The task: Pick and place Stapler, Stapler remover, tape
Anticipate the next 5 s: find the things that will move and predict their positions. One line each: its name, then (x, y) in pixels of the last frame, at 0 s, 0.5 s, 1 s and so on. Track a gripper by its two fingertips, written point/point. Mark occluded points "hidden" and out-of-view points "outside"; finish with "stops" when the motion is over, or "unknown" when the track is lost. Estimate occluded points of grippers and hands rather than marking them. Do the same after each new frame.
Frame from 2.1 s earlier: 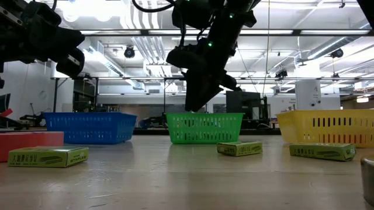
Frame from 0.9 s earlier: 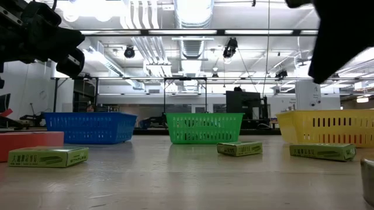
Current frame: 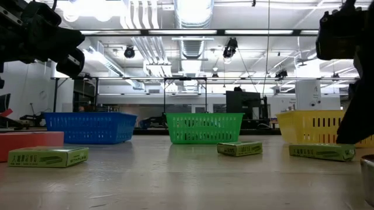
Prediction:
green staple box: (322, 152) (318, 151) (310, 150) (302, 149) (301, 149) (300, 149) (282, 99) (264, 50) (258, 22) (250, 2) (231, 6)
shiny silver tape roll: (369, 181) (369, 181) (369, 181) (369, 181) (362, 182) (359, 183) stops
robot's left gripper: (81, 42)/(78, 39) (81, 42)/(78, 39) (81, 42)/(78, 39) (81, 42)/(78, 39) (81, 42)/(78, 39) (81, 42)/(78, 39) (81, 42)/(78, 39) (81, 42)/(78, 39) (81, 42)/(78, 39) (90, 13)/(88, 9) (99, 21)/(98, 17)
robot's right gripper: (340, 138)/(340, 145) (330, 141)/(325, 143) (340, 155)/(335, 154) (330, 143)/(327, 143) (313, 154)/(313, 150) (310, 156)/(309, 153) (289, 114)/(290, 116) (270, 53)/(270, 58) (261, 14)/(261, 21) (250, 4)/(250, 10) (237, 15)/(238, 17)

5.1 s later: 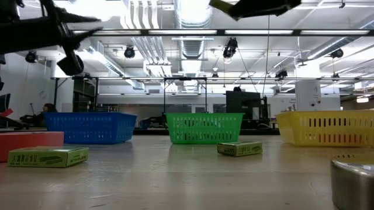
green staple box: (227, 7) (207, 24) (204, 30) (202, 34) (196, 38) (186, 41) (176, 45) (146, 70) (115, 101) (101, 116) hidden
robot's left gripper: (105, 31)/(103, 24) (138, 28)/(137, 7) (174, 25)/(176, 3) (193, 29)/(196, 6) (194, 32)/(196, 19) (194, 32)/(195, 25) (177, 26)/(177, 25) (152, 46)/(152, 46) (120, 83)/(120, 83) (107, 100)/(108, 100) (99, 108)/(100, 107)
robot's right gripper: (230, 15)/(231, 16) (212, 28)/(214, 29) (209, 37)/(210, 37) (207, 40)/(209, 39) (206, 41)/(207, 41) (205, 40)/(208, 40) (207, 40)/(211, 41) stops

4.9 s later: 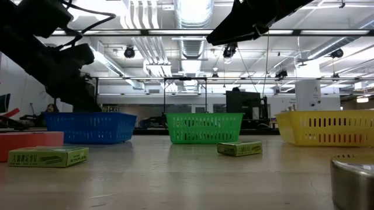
green staple box: (240, 149) (240, 149) (240, 149) (240, 149) (240, 149) (240, 149) (240, 149) (240, 148) (227, 147) (172, 113) (136, 87)
blue plastic basket: (90, 128) (77, 125) (79, 128) stops
robot's left gripper: (101, 105)/(102, 105) (90, 120)/(91, 119) (101, 104)/(102, 101) (134, 50)/(134, 38) (181, 72)/(188, 51) (225, 119)/(241, 109) (223, 145)/(240, 144) (222, 147)/(232, 149) (213, 137)/(219, 139) (163, 106)/(163, 107) (129, 81)/(129, 82)
robot's right gripper: (208, 41)/(212, 44) (208, 41)/(212, 44) (208, 42)/(212, 44) (211, 46)/(214, 48) (225, 38)/(228, 43) (238, 16)/(238, 25) (240, 19)/(240, 28) (240, 21)/(240, 29) (241, 23)/(241, 31) (243, 31)/(243, 39) (244, 31)/(244, 39)

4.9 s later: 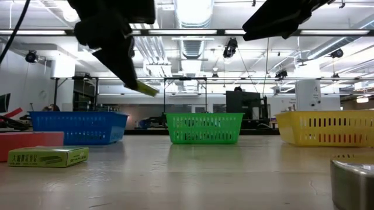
green staple box: (141, 88) (113, 82) (95, 97) (90, 108) (90, 115) hidden hidden hidden hidden hidden hidden
green staple box: (49, 157) (49, 157) (49, 157) (49, 157) (49, 157) (49, 157) (49, 157) (50, 153) (53, 149) (64, 126) (82, 90)
robot's left gripper: (136, 83)/(136, 84) (108, 78)/(108, 78) (91, 93)/(92, 94) (86, 104)/(86, 105) (88, 103)/(88, 104) (116, 67)/(114, 59) (103, 82)/(91, 67) (84, 129)/(59, 116) (80, 155)/(50, 152) (77, 153)/(65, 152) (98, 111)/(92, 110)

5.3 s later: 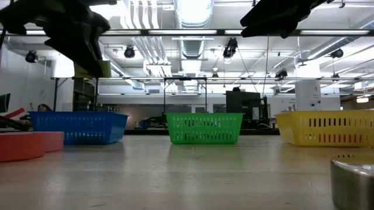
green staple box: (92, 69) (87, 86) hidden hidden hidden hidden hidden hidden hidden hidden hidden
pinkish-red tape roll: (33, 142) (33, 142) (33, 142) (33, 142) (33, 142) (33, 142) (32, 140) (30, 135) (70, 96) (134, 41) (161, 34)
robot's left gripper: (105, 72)/(103, 72) (99, 83)/(98, 84) (91, 105)/(90, 106) (96, 94)/(95, 93) (55, 92)/(43, 81) (30, 120)/(32, 116) (36, 134)/(41, 128) (36, 138)/(37, 137) (72, 100)/(73, 98) (132, 41)/(134, 39) (167, 33)/(170, 32)
robot's right gripper: (242, 26)/(242, 35) (242, 26)/(242, 35) (242, 26)/(242, 35) (242, 26)/(242, 35) (243, 28)/(243, 37) (243, 27)/(243, 37) (242, 26)/(242, 36) (242, 26)/(242, 36) (242, 26)/(242, 36) outside/(233, 17) (208, 8)/(214, 28)

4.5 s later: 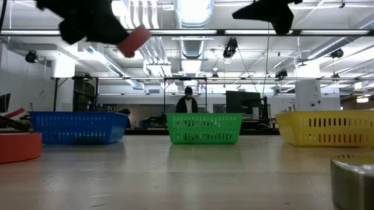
pinkish-red tape roll: (134, 41) (161, 34) (187, 28) (197, 25) (198, 26) (240, 57) (280, 88) (296, 109) hidden hidden hidden
robot's left gripper: (132, 41)/(134, 39) (167, 33)/(170, 32) (182, 25)/(185, 25) (189, 21)/(192, 20) (189, 19)/(195, 18) (187, 15)/(195, 14) (186, 17)/(195, 15) (181, 25)/(190, 23) (180, 28)/(188, 27) (176, 30)/(184, 29) (174, 32)/(182, 31)
robot's right gripper: outside/(233, 17) (208, 8)/(214, 28) (201, 10)/(207, 29) (201, 8)/(205, 25) (203, 15)/(205, 24) (229, 36)/(231, 43) (281, 80)/(285, 83) (294, 102)/(299, 102) (292, 102)/(302, 103) (286, 88)/(296, 92) (271, 53)/(277, 64)

